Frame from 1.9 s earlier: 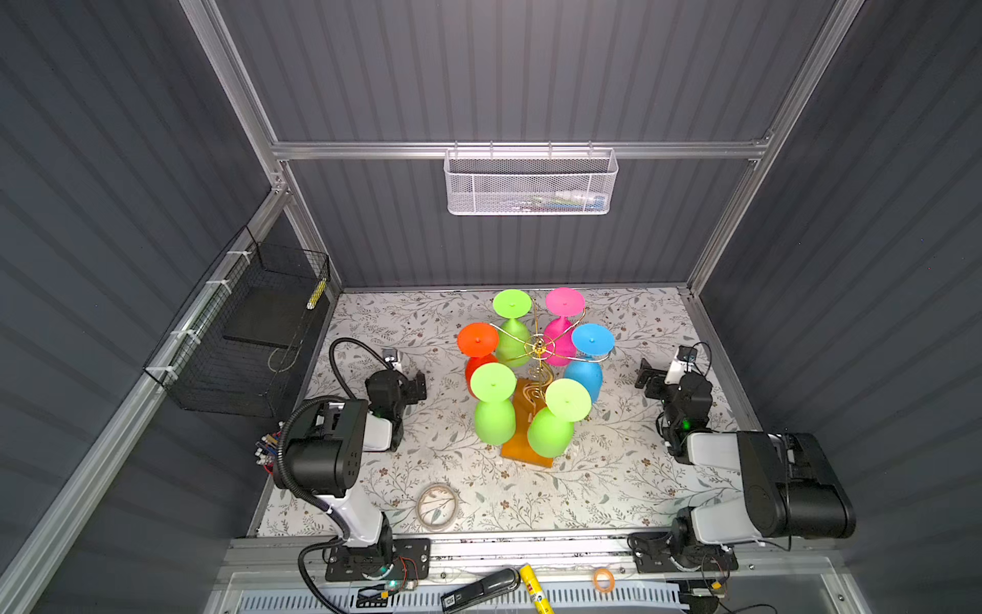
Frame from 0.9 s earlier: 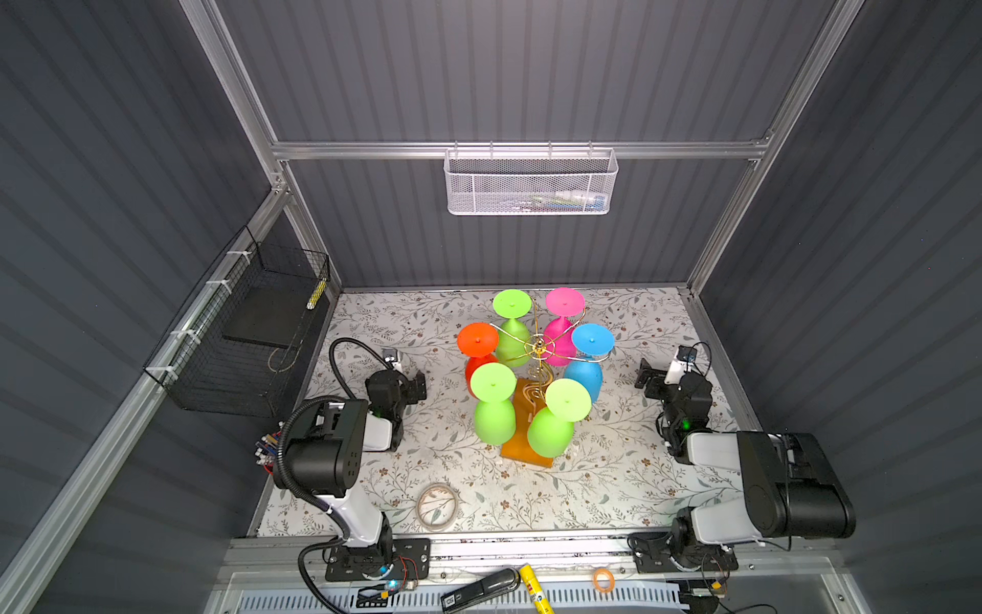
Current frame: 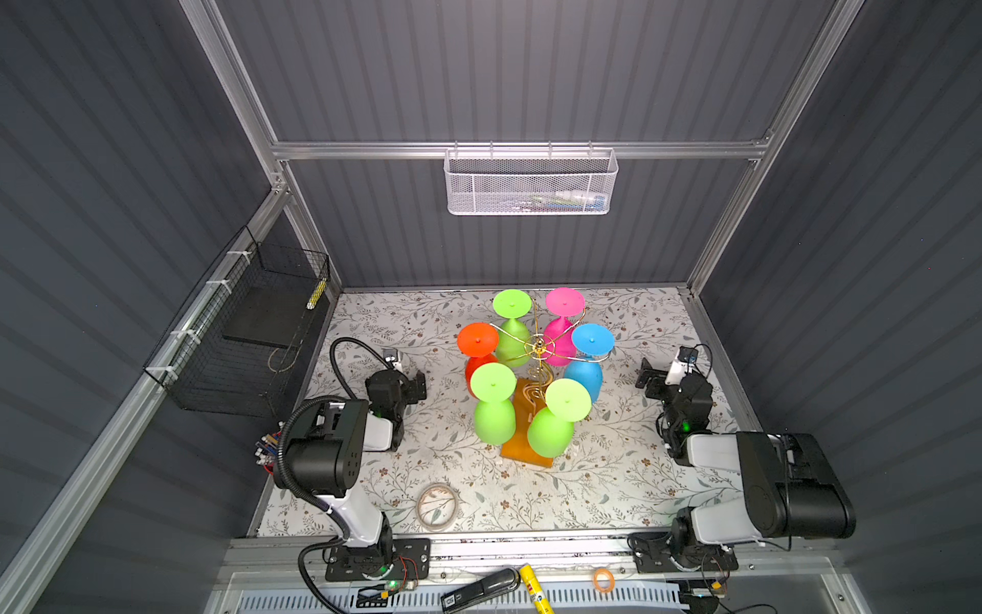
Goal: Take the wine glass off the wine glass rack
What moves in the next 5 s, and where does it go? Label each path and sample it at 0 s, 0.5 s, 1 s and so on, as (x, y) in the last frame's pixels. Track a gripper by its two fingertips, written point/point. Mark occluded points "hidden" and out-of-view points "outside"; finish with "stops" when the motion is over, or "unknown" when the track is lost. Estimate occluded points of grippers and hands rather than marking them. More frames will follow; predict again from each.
gold wine glass rack with wooden base: (535, 384) (535, 384) (535, 384) (535, 384) (535, 384) (535, 384) (535, 384) (528, 380) (520, 376) (511, 371) (488, 366)
green wine glass: (557, 419) (557, 419) (557, 419) (557, 419) (557, 419) (557, 419) (557, 419) (549, 414) (538, 408) (528, 402) (510, 393)
left gripper: (420, 373)/(414, 379) (428, 371)/(422, 378) (427, 345)/(420, 352) (427, 332)/(424, 341) (436, 356)/(440, 373) (440, 395)/(447, 411) (446, 422)/(453, 434) (453, 423)/(459, 434) (459, 418)/(464, 429) (465, 413)/(469, 424) (458, 406)/(462, 418)
right gripper: (644, 361)/(637, 382) (654, 361)/(644, 385) (675, 358)/(660, 382) (669, 345)/(656, 369) (631, 368)/(630, 390) (595, 414)/(599, 431) (575, 436)/(582, 450) (565, 431)/(570, 446) (556, 421)/(557, 437) (546, 411)/(545, 428) (528, 395)/(526, 412)

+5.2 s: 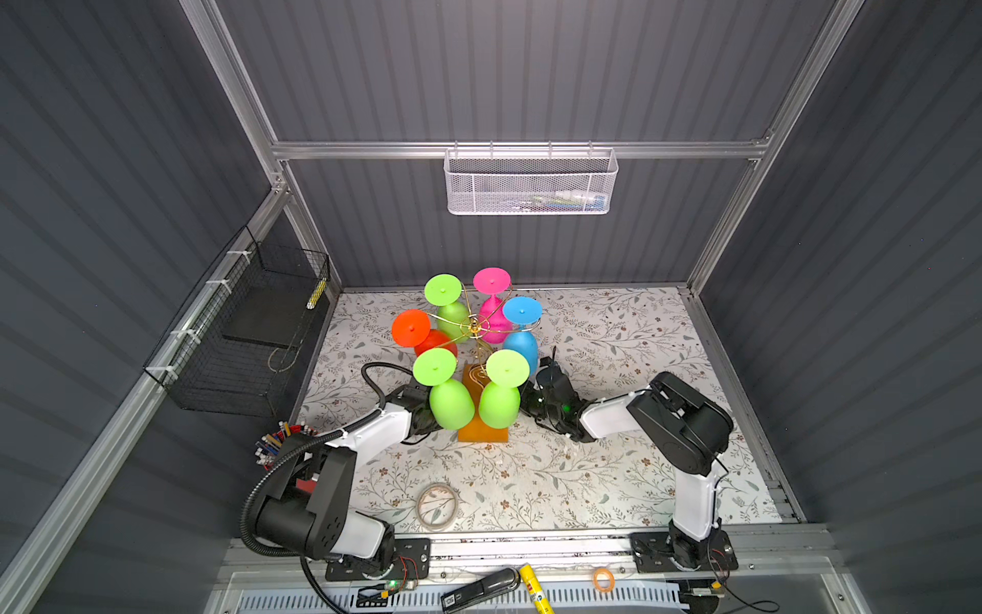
gold wine glass rack with wooden base: (479, 364) (471, 362) (473, 361) (480, 357) (487, 353) (494, 349) (496, 342) (496, 328) (493, 314) stops
green wine glass: (503, 390) (500, 385) (504, 383) (515, 376) (526, 369) (529, 367) (529, 360) (529, 344) (528, 327) stops
left gripper: (456, 404)/(459, 416) (453, 404)/(456, 416) (454, 402)/(458, 415) (461, 398)/(464, 410) (470, 391)/(473, 403) (475, 387)/(478, 399) (477, 382)/(480, 394) (480, 373)/(483, 385) (480, 364)/(483, 378) (477, 366)/(481, 380) (472, 376)/(476, 389)
right gripper: (520, 388)/(519, 405) (514, 382)/(513, 399) (515, 385)/(514, 402) (517, 397)/(517, 414) (518, 414)/(523, 431) (516, 423)/(523, 440) (508, 417)/(516, 434) (500, 404)/(508, 421) (499, 387)/(506, 403) (506, 385)/(512, 401) (518, 392)/(525, 409)

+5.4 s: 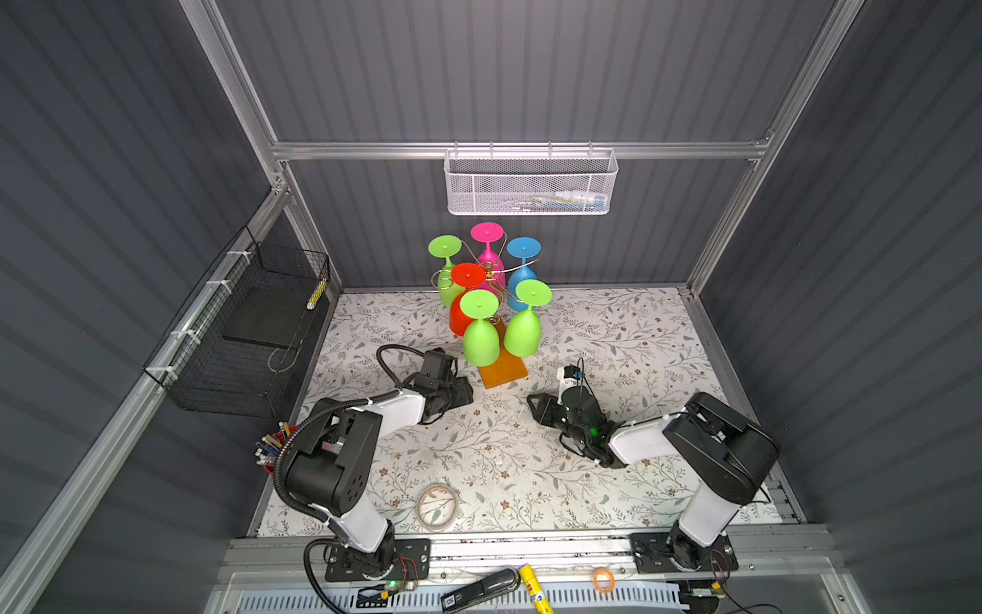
left gripper: (468, 384)/(473, 398) (463, 399)/(468, 413) (457, 400)/(460, 416) (450, 370)/(450, 391) (450, 345)/(447, 370) (460, 346)/(454, 370) stops
right gripper: (528, 398)/(535, 416) (555, 382)/(563, 402) (565, 330)/(581, 350) (554, 311)/(569, 333) (549, 293)/(557, 313) (545, 287)/(552, 305) (542, 288)/(549, 301) (543, 287)/(550, 298) (544, 286)/(551, 296) (538, 286)/(544, 295) (533, 284)/(540, 292)

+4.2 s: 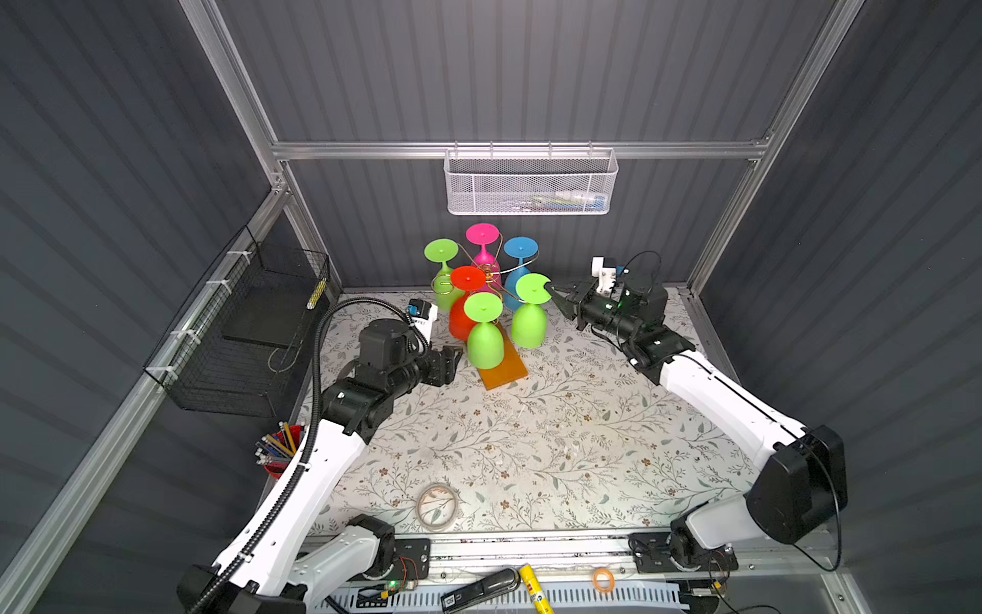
green wine glass: (531, 312) (523, 314) (523, 310) (525, 303) (527, 297) (530, 292) (549, 297) (576, 317) (593, 346) (591, 362) (597, 353)
left gripper: (463, 350)/(456, 375) (463, 350)/(456, 375) (464, 351)/(456, 375) (465, 351)/(457, 376) (465, 352)/(457, 376) (465, 352)/(457, 376) (465, 352)/(457, 377) (462, 356)/(455, 381) (459, 363)/(451, 389) (474, 365)/(463, 391) (549, 375)/(540, 396)
right gripper: (545, 286)/(551, 295) (534, 287)/(541, 295) (534, 282)/(540, 290) (536, 276)/(542, 283) (538, 270)/(544, 277) (539, 265)/(546, 273) (559, 272)/(565, 279) (584, 295)/(588, 303) (594, 331)/(599, 340) (588, 353)/(592, 359) (595, 341)/(600, 348)

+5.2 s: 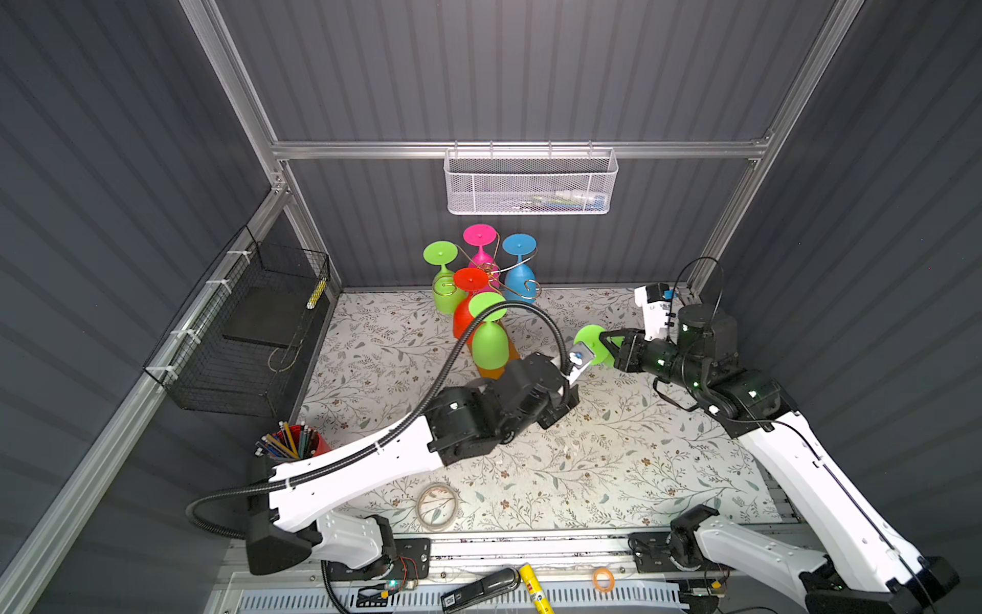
green wine glass: (600, 348) (608, 352) (609, 352) (613, 350) (616, 350) (616, 352) (616, 353) (619, 354) (623, 321) (625, 309) (628, 307)
left gripper: (582, 382)/(575, 399) (608, 373)/(603, 387) (612, 358)/(611, 375) (611, 348)/(615, 362) (611, 342)/(618, 353) (609, 341)/(617, 348) (604, 337)/(615, 339) (598, 332)/(608, 330) (589, 299)/(587, 308) (583, 291)/(581, 301) (582, 291)/(580, 301)
right gripper: (600, 335)/(605, 342) (606, 332)/(611, 339) (609, 327)/(615, 335) (615, 322)/(620, 330) (619, 319)/(624, 328) (619, 316)/(625, 328) (621, 310)/(634, 335) (640, 308)/(661, 342) (679, 315)/(692, 352) (671, 318)/(689, 359) (659, 316)/(680, 353)

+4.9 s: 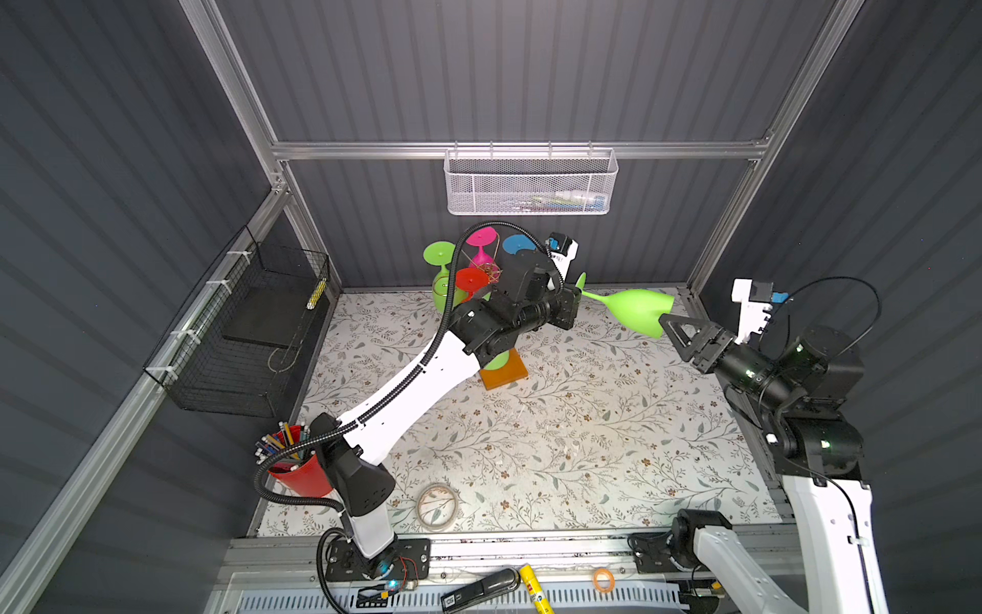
green wine glass: (628, 307) (628, 309) (628, 307) (630, 304) (644, 295) (645, 308) (637, 313) (642, 309) (648, 311) stops
left gripper: (582, 290)/(580, 301) (582, 292)/(580, 302) (582, 290)/(580, 301) (582, 288)/(579, 302) (590, 287)/(583, 307) (582, 287)/(572, 311) (542, 299)/(531, 324) (517, 338)/(506, 358) (524, 345)/(511, 366) stops
right gripper: (660, 316)/(681, 353) (657, 315)/(678, 352) (658, 321)/(678, 356) (651, 306)/(671, 332) (657, 291)/(673, 312) (651, 296)/(660, 311) (632, 299)/(642, 305) (633, 295)/(644, 300) stops

